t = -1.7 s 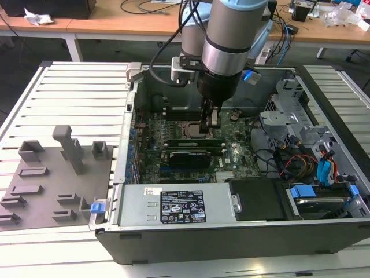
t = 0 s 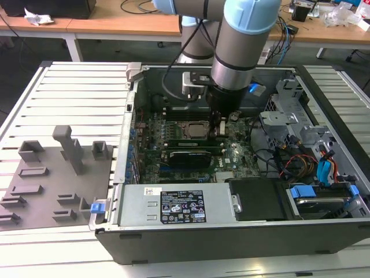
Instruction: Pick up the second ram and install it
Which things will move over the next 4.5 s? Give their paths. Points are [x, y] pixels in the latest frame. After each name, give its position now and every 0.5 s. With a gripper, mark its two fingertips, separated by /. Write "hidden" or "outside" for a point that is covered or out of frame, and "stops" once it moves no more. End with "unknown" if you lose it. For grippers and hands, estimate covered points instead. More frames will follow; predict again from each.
gripper: [207, 150]/[207, 150] [196, 151]/[196, 151] [182, 152]/[182, 152] [173, 152]/[173, 152] [172, 151]/[172, 151] [172, 150]/[172, 150] [172, 152]/[172, 152] [174, 150]/[174, 151] [185, 150]/[185, 150] [189, 144]/[189, 144]

